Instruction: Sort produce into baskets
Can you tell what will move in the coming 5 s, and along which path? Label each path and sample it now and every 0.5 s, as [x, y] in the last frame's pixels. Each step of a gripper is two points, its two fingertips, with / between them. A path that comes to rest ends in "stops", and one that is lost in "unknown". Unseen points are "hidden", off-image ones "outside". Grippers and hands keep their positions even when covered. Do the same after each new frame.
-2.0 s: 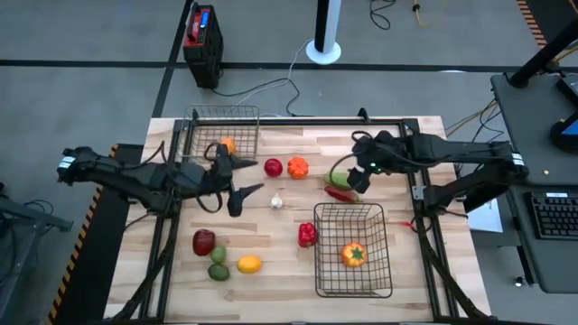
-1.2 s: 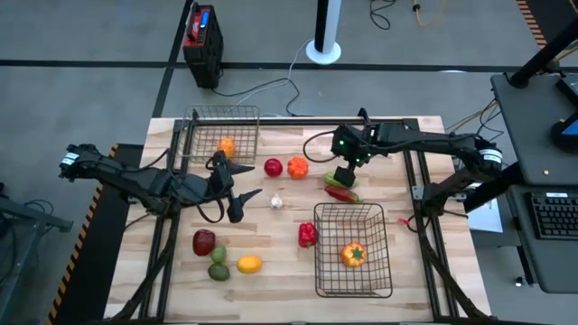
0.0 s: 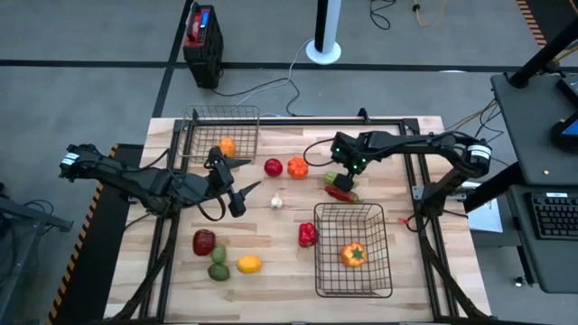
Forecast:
light green gourd: [340, 181] [341, 180] [342, 180] [337, 167] [314, 166] [306, 171] [301, 175] [299, 178] [290, 173] [257, 148] [225, 135]
robot's left gripper: [252, 161]/[260, 180] [250, 159]/[260, 177] [250, 159]/[260, 177] [262, 176]/[266, 196] [285, 174]/[288, 194] [293, 170]/[296, 190] [297, 170]/[299, 191] [300, 172]/[302, 185] [296, 169]/[299, 180] [260, 136]/[266, 145] [216, 116]/[224, 122]
robot's right gripper: [339, 181]/[347, 167] [339, 184]/[346, 170] [340, 182]/[345, 173] [337, 172]/[341, 164] [313, 171]/[316, 161] [302, 184]/[303, 172] [300, 184]/[300, 172] [300, 185]/[300, 172] [302, 187]/[303, 167] [303, 182]/[305, 162] [304, 183]/[307, 164]

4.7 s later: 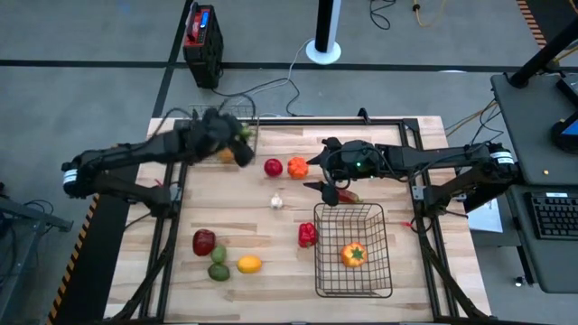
light green gourd: [238, 134] [217, 136] [206, 138] [206, 141] [206, 141] [209, 139] [213, 138] hidden hidden [217, 136] [217, 136]
robot's left gripper: [241, 122]/[248, 130] [209, 120]/[217, 125] [206, 126]/[214, 131] [207, 131]/[214, 136] [206, 130]/[214, 136] [205, 129]/[215, 136] [207, 125]/[217, 133] [220, 124]/[230, 133] [244, 157]/[249, 170] [260, 188]/[261, 203] [247, 224]/[247, 238]
robot's right gripper: [304, 182]/[306, 163] [304, 183]/[307, 164] [305, 183]/[307, 164] [305, 183]/[307, 165] [305, 184]/[307, 165] [305, 185]/[308, 165] [306, 185]/[309, 165] [306, 185]/[309, 166] [306, 185]/[310, 167] [307, 188]/[310, 169] [313, 196]/[316, 178]

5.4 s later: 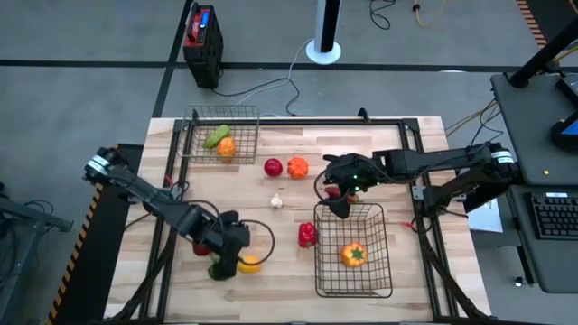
yellow lemon: [249, 264] [249, 264] [249, 264] [249, 264] hidden hidden hidden [270, 229] [287, 235] stops
robot's left gripper: [242, 244]/[242, 260] [237, 257]/[238, 272] [244, 259]/[245, 274] [245, 253]/[247, 272] [249, 255]/[250, 275] [245, 252]/[247, 269] [256, 244]/[256, 259] [274, 219]/[277, 236] [293, 224]/[295, 243] stops
robot's right gripper: [320, 202]/[324, 184] [321, 204]/[325, 185] [323, 207]/[325, 188] [323, 210]/[325, 190] [324, 211]/[326, 191] [324, 212]/[326, 192] [322, 217]/[323, 196] [305, 230]/[303, 205] [302, 243]/[298, 218] [288, 249]/[284, 222] [284, 245]/[280, 227]

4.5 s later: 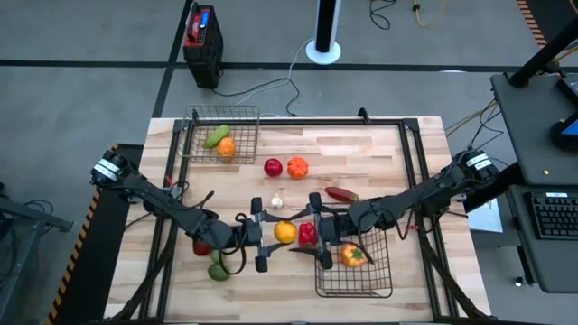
yellow lemon: [285, 232] [287, 232] [289, 231] [308, 231] [338, 230] [351, 232] [353, 233] [352, 233] stops
robot's left gripper: [291, 222]/[293, 240] [294, 225]/[295, 243] [294, 222]/[296, 245] [286, 217]/[290, 239] [275, 210]/[280, 230] [274, 209]/[280, 230] [274, 209]/[280, 229] [274, 209]/[280, 229] [275, 210]/[281, 230] [277, 200]/[285, 217] [276, 196]/[285, 211]
robot's right gripper: [288, 249]/[284, 222] [284, 245]/[280, 227] [283, 243]/[281, 225] [300, 237]/[298, 220] [334, 234]/[334, 219] [351, 233]/[352, 219] [352, 233]/[354, 218] [351, 234]/[353, 218] [345, 235]/[347, 218] [336, 238]/[337, 220] [336, 236]/[337, 219]

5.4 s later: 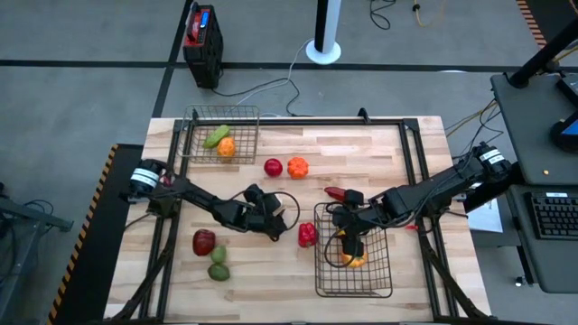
white garlic bulb: [276, 202] [276, 202] [273, 198] [251, 167] hidden hidden hidden hidden hidden hidden hidden
robot's left gripper: [274, 195]/[284, 209] [275, 199]/[281, 206] [277, 199]/[281, 206] [249, 161]/[254, 168] [234, 134]/[240, 139] [238, 125]/[243, 130] [240, 128]/[245, 133] [239, 132]/[244, 137] [237, 131]/[242, 136] stops

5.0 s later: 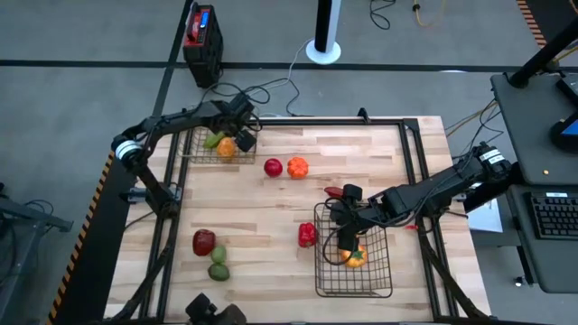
dark green avocado: [219, 272] [219, 272] [219, 272] hidden hidden hidden hidden hidden hidden hidden [257, 255]
robot's left gripper: [234, 129]/[241, 137] [236, 147]/[243, 157] [236, 197]/[242, 208] [226, 243]/[227, 257] [217, 260]/[218, 275] [217, 266]/[216, 286] [218, 266]/[217, 285] [222, 268]/[220, 286] [223, 273]/[222, 287] [247, 258]/[247, 273] [281, 249]/[279, 265]
robot's right gripper: [331, 228]/[333, 211] [331, 228]/[332, 211] [328, 229]/[330, 211] [327, 229]/[329, 211] [327, 230]/[329, 211] [327, 230]/[329, 211] [327, 230]/[329, 211] [327, 230]/[329, 211] [327, 230]/[329, 211] [321, 232]/[322, 213] [305, 238]/[304, 217]

